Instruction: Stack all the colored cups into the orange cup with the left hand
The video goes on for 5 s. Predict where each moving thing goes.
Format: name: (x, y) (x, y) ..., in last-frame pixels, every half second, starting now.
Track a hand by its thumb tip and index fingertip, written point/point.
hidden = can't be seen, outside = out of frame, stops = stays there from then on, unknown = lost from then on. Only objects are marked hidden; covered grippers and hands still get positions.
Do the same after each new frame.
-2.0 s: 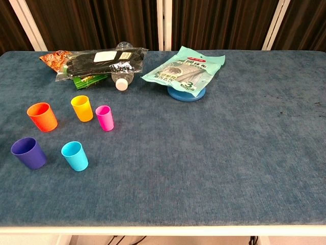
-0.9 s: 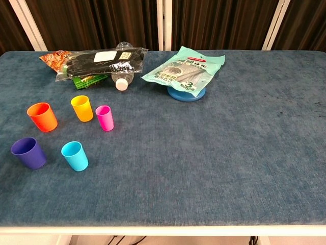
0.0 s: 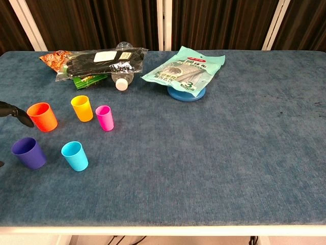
purple cup: (29, 153) (29, 153) (29, 153) (24, 133) (7, 90) (25, 96) (27, 101) (42, 116) stops
five-fingered robot hand: (3, 163)/(33, 127) (21, 166)/(43, 138) (22, 161)/(38, 141) (17, 141)/(30, 120) (0, 96)/(8, 77) (21, 102)/(31, 84) (23, 106)/(33, 89) (30, 99)/(44, 78) (65, 91)/(81, 69) (74, 107)/(89, 88) (79, 112)/(91, 96)

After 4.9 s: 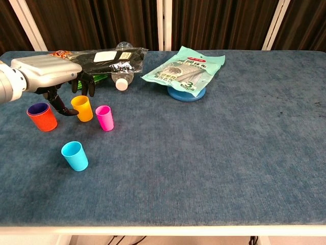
yellow cup: (82, 108) (83, 104) (44, 85) (30, 96) (39, 109) (41, 115) (41, 115) hidden hidden hidden (41, 115)
light blue cup: (75, 156) (75, 156) (75, 156) (75, 156) (75, 156) (75, 156) (75, 156) (75, 156) (75, 155) (71, 145) (37, 91)
five-fingered robot hand: (78, 112)/(92, 96) (80, 109)/(90, 95) (42, 91)/(50, 74) (28, 102)/(36, 86) (27, 106)/(44, 85) (31, 109)/(50, 84) (48, 151)/(71, 124) (62, 167)/(84, 141) (70, 163)/(84, 145) (68, 153)/(79, 134) (36, 96)/(42, 79)

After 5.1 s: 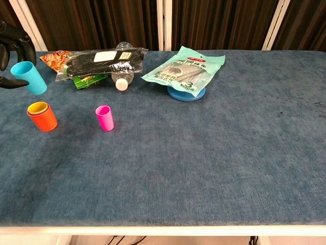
light blue cup: (29, 78) (29, 94) (32, 104) (41, 114) (41, 114) (41, 114) hidden hidden (41, 114) stops
pink cup: (105, 118) (105, 118) (105, 118) (105, 118) (105, 118) (105, 118) (105, 118) (106, 116) (85, 81) (38, 89) (35, 95)
five-fingered robot hand: (29, 83)/(34, 65) (29, 98)/(33, 83) (26, 106)/(38, 87) (47, 95)/(68, 53) (87, 121)/(108, 89) (96, 123)/(111, 100) (101, 122)/(112, 107) (105, 120)/(111, 108) (84, 86)/(88, 70) (38, 93)/(41, 79) (36, 99)/(39, 86)

